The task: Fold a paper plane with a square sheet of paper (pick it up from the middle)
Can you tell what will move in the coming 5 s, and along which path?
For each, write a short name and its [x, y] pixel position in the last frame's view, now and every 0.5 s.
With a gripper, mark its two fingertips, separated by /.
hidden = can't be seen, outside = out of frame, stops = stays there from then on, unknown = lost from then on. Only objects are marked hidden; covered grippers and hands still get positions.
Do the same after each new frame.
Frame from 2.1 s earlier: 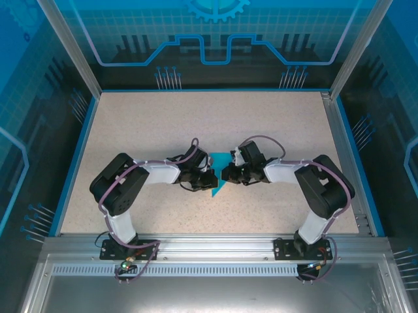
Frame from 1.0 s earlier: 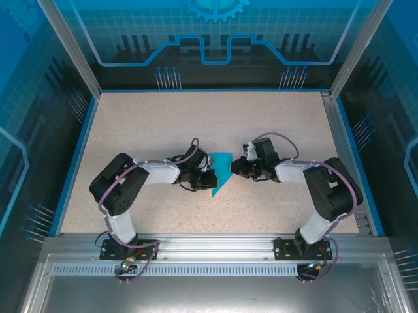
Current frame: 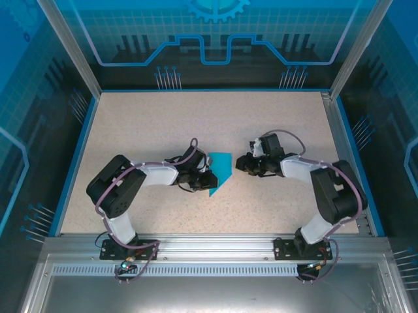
robot's left gripper: [213, 187]/[216, 186] [212, 175]/[218, 175] [211, 174]/[217, 173] [210, 174]/[216, 172] [212, 181]/[220, 180] [213, 184]/[225, 185] [206, 184]/[218, 185] [209, 184]/[220, 186] [210, 185]/[218, 187] stops
robot's right gripper: [236, 166]/[239, 168] [237, 171]/[244, 174] [224, 157]/[232, 161] [224, 158]/[232, 162] [220, 161]/[226, 164] [219, 159]/[222, 160] stops

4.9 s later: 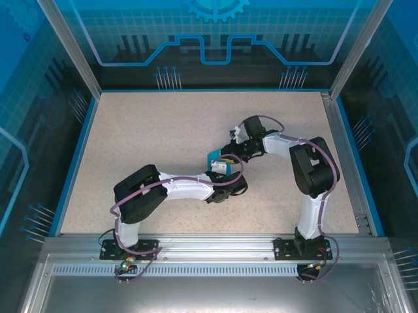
folded blue paper: [218, 169] [217, 172] [215, 175] [214, 178] stops
robot's left gripper: [210, 185]/[216, 185] [209, 186]/[211, 186] [205, 193]/[206, 193] [207, 193]/[208, 194] [207, 193]/[208, 193] [207, 194]/[208, 194] [204, 193]/[210, 194] [202, 194]/[211, 196] [203, 192]/[210, 194] [205, 192]/[207, 192] [212, 191]/[212, 191]
robot's right gripper: [219, 159]/[222, 160] [223, 153]/[227, 155] [232, 167]/[235, 169] [222, 175]/[224, 176] [222, 175]/[225, 176] [218, 179]/[221, 180] [212, 178]/[216, 180] [212, 179]/[216, 180] [212, 178]/[216, 180] [212, 177]/[215, 179] [221, 178]/[225, 179]

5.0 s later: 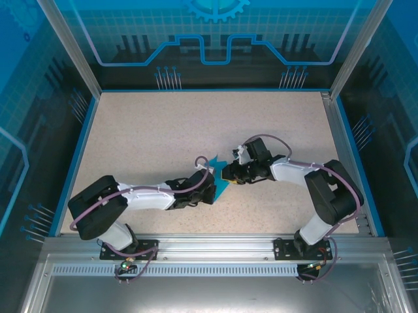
robot's right gripper: [221, 178]/[225, 179] [222, 179]/[225, 180] [220, 184]/[222, 185] [213, 176]/[215, 177] [213, 178]/[215, 179] [214, 178]/[216, 179] [214, 177]/[216, 178] [212, 176]/[215, 177] stops

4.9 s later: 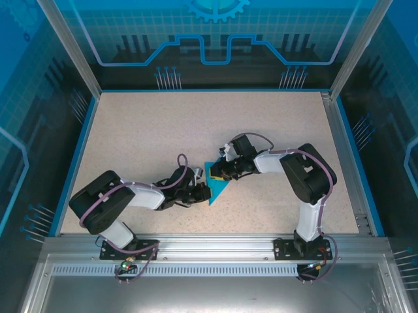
robot's left gripper: [210, 195]/[211, 194] [210, 195]/[210, 195] [208, 196]/[212, 195] [196, 194]/[203, 191] [204, 192]/[210, 189] [208, 192]/[208, 192] [206, 194]/[207, 193] [191, 191]/[197, 187] [206, 190]/[208, 189] [207, 191]/[210, 189] [206, 196]/[208, 195]

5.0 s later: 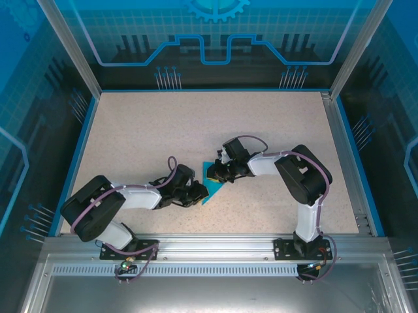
robot's left gripper: [206, 197]/[208, 195] [207, 200]/[210, 198] [206, 192]/[210, 190] [207, 196]/[209, 194] [205, 201]/[208, 199] [200, 210]/[203, 208] [202, 193]/[206, 190] stops
robot's right gripper: [207, 178]/[210, 179] [207, 178]/[210, 179] [207, 178]/[210, 179] [207, 178]/[210, 179] [208, 178]/[210, 180] [208, 178]/[210, 180] [207, 178]/[210, 179] [207, 178]/[210, 179] [212, 173]/[214, 174] [209, 181]/[209, 181] [220, 169]/[221, 169]

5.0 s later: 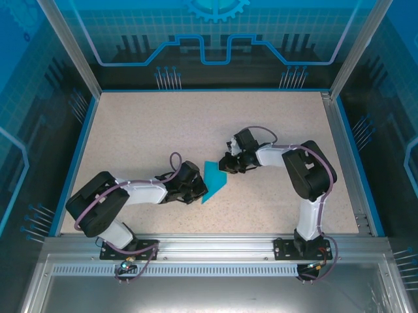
robot's left gripper: [205, 193]/[205, 193] [205, 192]/[206, 192] [205, 192]/[206, 192] [205, 193]/[206, 192] [205, 193]/[206, 192] [205, 192]/[206, 192] [203, 187]/[207, 184] [212, 186]/[215, 184] [209, 198]/[211, 196] [201, 208]/[203, 205] [206, 190]/[210, 187]
robot's right gripper: [220, 169]/[221, 170] [223, 159]/[224, 159] [213, 170]/[214, 170] [223, 160]/[224, 161] [220, 153]/[221, 153] [216, 173]/[217, 173] stops

